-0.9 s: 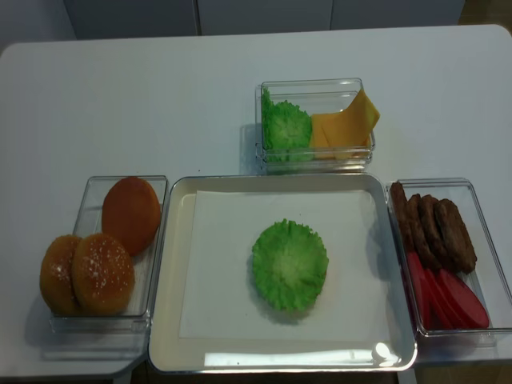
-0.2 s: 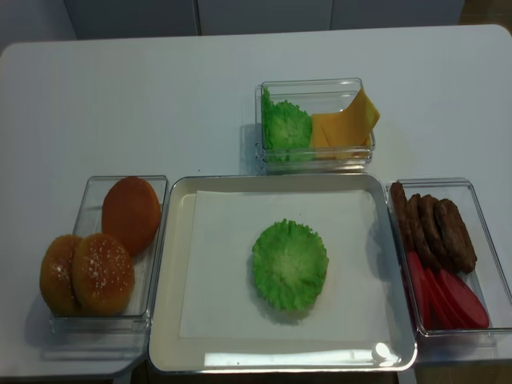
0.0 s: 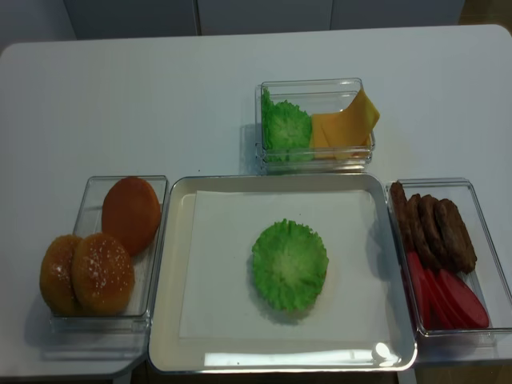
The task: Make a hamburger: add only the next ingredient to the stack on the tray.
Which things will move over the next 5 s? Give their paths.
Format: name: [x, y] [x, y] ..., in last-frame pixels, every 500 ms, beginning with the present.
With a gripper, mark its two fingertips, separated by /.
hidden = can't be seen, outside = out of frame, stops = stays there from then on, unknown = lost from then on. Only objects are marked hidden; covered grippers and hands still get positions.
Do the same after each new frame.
red tomato slice: [418, 289] [418, 289] [418, 289] [418, 289] [418, 289] [419, 289] [419, 288] [425, 270] [426, 220] [370, 220] [319, 235]
black robot gripper: outside outside outside outside [418, 268]/[442, 276] [411, 272]/[431, 274] [414, 272]/[426, 274] [422, 250]/[434, 252] [424, 196]/[437, 199] [363, 203]/[375, 203] [307, 228]/[319, 227]

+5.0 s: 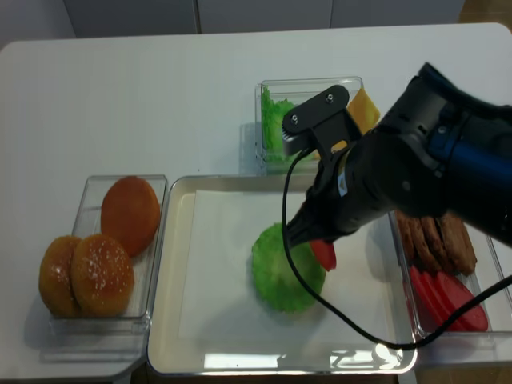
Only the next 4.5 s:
red tomato slice: [319, 236] [321, 229] [318, 237] [310, 249] [295, 267] stops
black robot gripper: [307, 229]/[318, 227] [309, 225]/[320, 223] [305, 234]/[317, 235] [297, 237]/[311, 252] [287, 222]/[303, 263] outside outside outside outside outside

